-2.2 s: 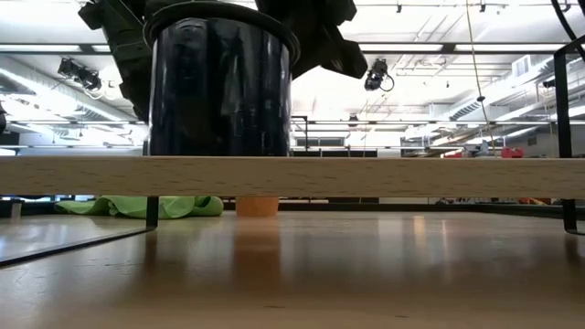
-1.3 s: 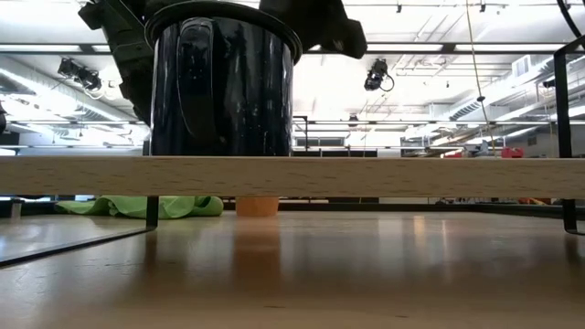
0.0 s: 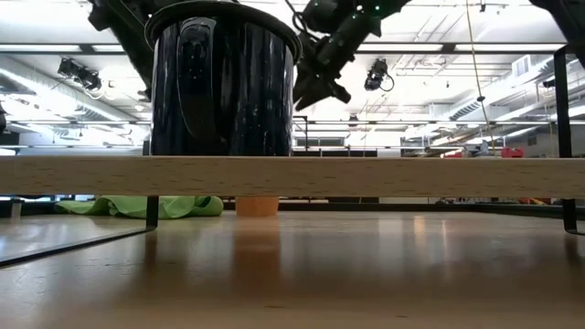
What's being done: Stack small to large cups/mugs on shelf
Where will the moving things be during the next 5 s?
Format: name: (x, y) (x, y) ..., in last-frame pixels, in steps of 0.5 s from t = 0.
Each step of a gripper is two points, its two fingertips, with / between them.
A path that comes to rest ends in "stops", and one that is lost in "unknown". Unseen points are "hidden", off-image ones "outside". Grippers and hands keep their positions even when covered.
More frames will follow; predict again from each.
left gripper: (208, 113)/(236, 110) (214, 110)/(241, 108) (206, 119)/(234, 117) (195, 134)/(225, 131) (188, 152)/(220, 150) (188, 165)/(219, 162) (190, 168)/(222, 164) (193, 169)/(224, 165) (211, 172)/(235, 167) (239, 177)/(253, 171) (243, 176)/(254, 171)
right gripper: (288, 106)/(297, 111) (308, 121)/(315, 123) (335, 122)/(342, 126) (353, 117)/(360, 123) (356, 111)/(363, 118) (353, 108)/(361, 116) (353, 107)/(360, 116) stops

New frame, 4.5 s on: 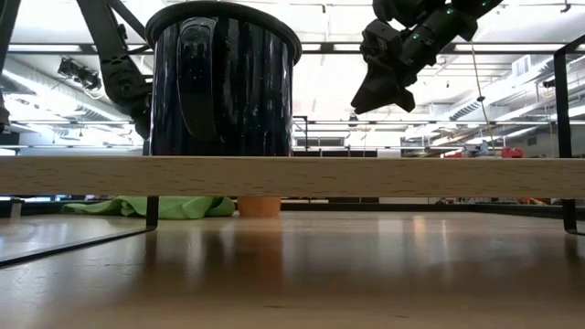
orange faceted mug: (260, 190) (261, 190) (262, 190) (262, 190) (262, 190) (262, 190) (262, 190) (263, 190) (266, 190) (269, 190) (272, 190)
right gripper: (351, 106)/(357, 114) (349, 106)/(355, 115) (347, 106)/(353, 115) (336, 118)/(343, 127) (311, 148)/(320, 155) (289, 172)/(300, 178) (279, 173)/(291, 180) (272, 171)/(285, 178) stops

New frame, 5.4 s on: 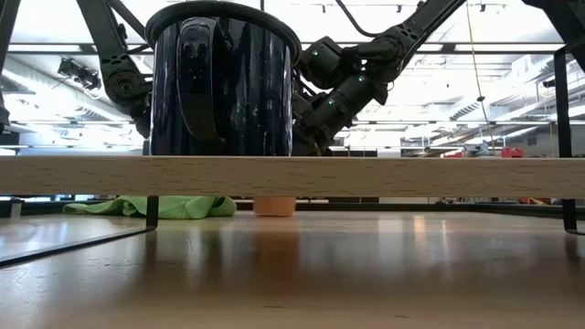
orange faceted mug: (275, 190) (273, 184) (277, 171) (295, 140) (313, 109) (335, 75) (362, 32) (379, 4) (390, 9) (418, 5) (424, 9)
left gripper: (252, 174)/(261, 171) (262, 168)/(267, 165) (269, 154)/(273, 152) (287, 119)/(291, 116) (306, 84)/(309, 80) (331, 48)/(333, 44) outside outside outside outside outside
right gripper: (275, 172)/(286, 177) (273, 169)/(286, 176) (276, 166)/(292, 172) (306, 135)/(319, 140) (336, 104)/(346, 108) (368, 75)/(375, 79) (400, 54)/(407, 59) (418, 45)/(424, 50) (419, 45)/(426, 49) (424, 30)/(431, 34) (421, 21)/(431, 26)

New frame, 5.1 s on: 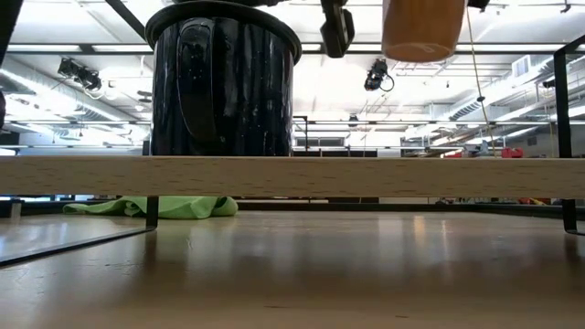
orange faceted mug: (423, 12) (419, 24) (417, 32) (416, 33) (416, 34) (416, 33) (414, 33) (420, 34) (425, 36) (449, 27) (465, 12)
left gripper: outside outside outside outside outside outside outside outside (406, 0)/(411, 0) (381, 7)/(381, 2) (321, 19)/(314, 10)
right gripper: (419, 20)/(430, 25) (413, 14)/(428, 19) (409, 10)/(428, 14) (408, 7)/(428, 11) (409, 5)/(428, 9) (413, 5)/(427, 7) (416, 5)/(423, 7) (421, 6)/(429, 7) (427, 6)/(434, 8) (438, 6)/(445, 8) outside

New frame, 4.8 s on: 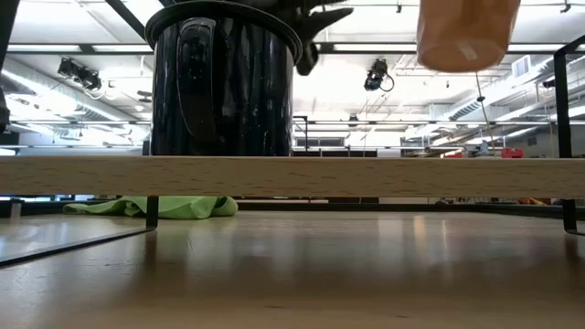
orange faceted mug: (469, 12) (458, 12) (442, 35) (427, 58) (414, 76) (414, 74) (413, 72) (412, 72) (409, 75) (406, 78) (405, 79)
left gripper: (354, 10)/(348, 0) (272, 33)/(263, 24) (262, 41)/(254, 31) (251, 49)/(245, 38) (243, 55)/(238, 44) stops

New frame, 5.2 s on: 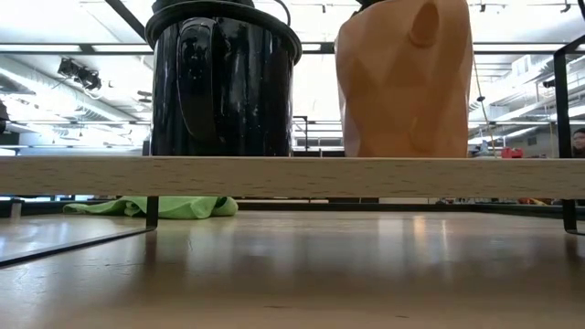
left gripper: (243, 55)/(238, 44) (243, 55)/(238, 44) (243, 55)/(238, 44) (244, 54)/(238, 43) (245, 53)/(239, 42) (247, 52)/(241, 41) (244, 50)/(238, 39) (229, 45)/(223, 34) (202, 31)/(197, 20) (187, 14)/(183, 5) outside
right gripper: (393, 56)/(402, 58) (387, 55)/(410, 58) (381, 52)/(419, 55) (387, 48)/(426, 50) (395, 43)/(433, 46) (403, 41)/(440, 44) (415, 52)/(447, 55) (420, 56)/(451, 60) stops

